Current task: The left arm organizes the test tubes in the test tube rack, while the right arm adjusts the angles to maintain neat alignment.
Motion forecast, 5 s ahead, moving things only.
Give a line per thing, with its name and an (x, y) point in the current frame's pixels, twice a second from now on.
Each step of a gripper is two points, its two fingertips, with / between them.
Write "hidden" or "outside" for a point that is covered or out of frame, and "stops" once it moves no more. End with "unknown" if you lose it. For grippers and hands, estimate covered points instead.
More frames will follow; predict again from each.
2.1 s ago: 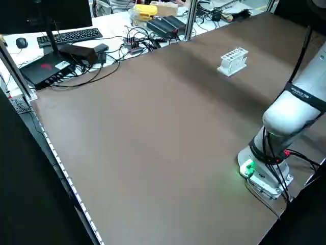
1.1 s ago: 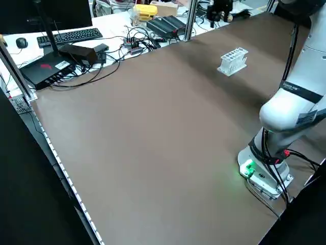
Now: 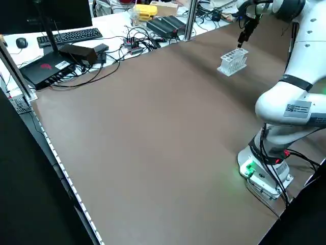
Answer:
clear test tube: (238, 57) (238, 57) (238, 57) (238, 57) (238, 57) (238, 57) (238, 57) (238, 56) (238, 54) (237, 53) (237, 46)
left gripper: (239, 47)/(246, 41) (238, 50)/(245, 44) (238, 53)/(243, 48) (238, 53)/(242, 50) (239, 52)/(241, 50) (239, 52)/(241, 50) (238, 52)/(241, 50) (238, 51)/(240, 49) (238, 50)/(240, 48) (238, 48)/(240, 46) (238, 41)/(240, 39)

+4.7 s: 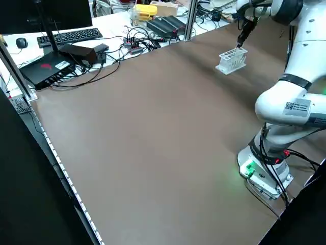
clear test tube: (237, 52) (236, 43) (236, 38) (236, 40) (235, 42) (235, 44) (236, 46) (236, 49) (235, 51) stops
left gripper: (238, 47)/(240, 45) (238, 37)/(240, 36) (238, 32)/(240, 31) (238, 34)/(240, 33) (238, 36)/(239, 34) (237, 38)/(239, 36) (237, 41)/(239, 39) (237, 44)/(239, 42) (236, 46)/(238, 44) (235, 48)/(237, 47) (233, 43)/(236, 40)

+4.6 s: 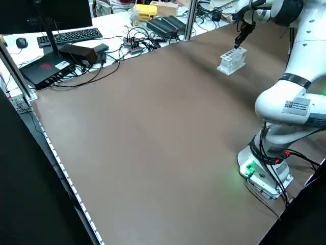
left gripper: (235, 48)/(237, 47) (232, 42)/(236, 38) (229, 35)/(235, 29) (225, 27)/(233, 21) (220, 18)/(228, 12) (214, 9)/(223, 3) outside outside outside outside outside
right gripper: outside outside outside outside outside (245, 41)/(247, 42) (242, 43)/(244, 44) (237, 45)/(239, 46) (234, 46)/(236, 47) (231, 46)/(233, 47) (230, 45)/(232, 46)

